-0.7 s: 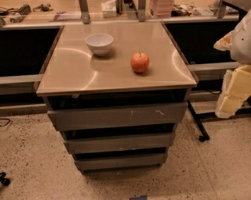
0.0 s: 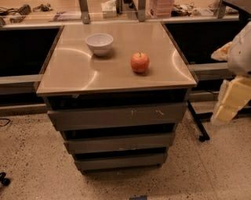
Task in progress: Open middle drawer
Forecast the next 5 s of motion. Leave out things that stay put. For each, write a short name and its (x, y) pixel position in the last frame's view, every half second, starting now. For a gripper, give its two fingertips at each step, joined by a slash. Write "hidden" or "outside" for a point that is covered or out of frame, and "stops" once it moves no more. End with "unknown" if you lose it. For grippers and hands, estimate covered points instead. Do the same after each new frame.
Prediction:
robot gripper: (212, 57)/(217, 121) (187, 91)/(190, 149) (176, 107)/(180, 162) (170, 115)/(177, 169) (161, 124)/(171, 173) (157, 130)/(168, 175) (155, 134)/(167, 178) (152, 137)/(163, 179) (150, 135)/(159, 174) (146, 131)/(155, 168) (144, 130)/(153, 166)

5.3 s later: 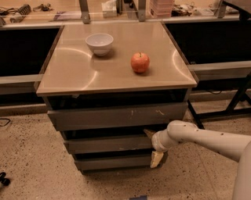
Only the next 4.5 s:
grey drawer: (119, 140) (119, 140) (119, 141) (119, 144) (119, 146) (119, 148) (119, 149) stops
robot gripper: (144, 130)/(153, 167) (144, 133)/(154, 169) (144, 134)/(155, 171) (146, 139)/(158, 177) (147, 144)/(161, 184) (148, 147)/(163, 189) (149, 150)/(164, 193) (151, 157)/(167, 196) (154, 171)/(173, 198) (154, 170)/(173, 198)

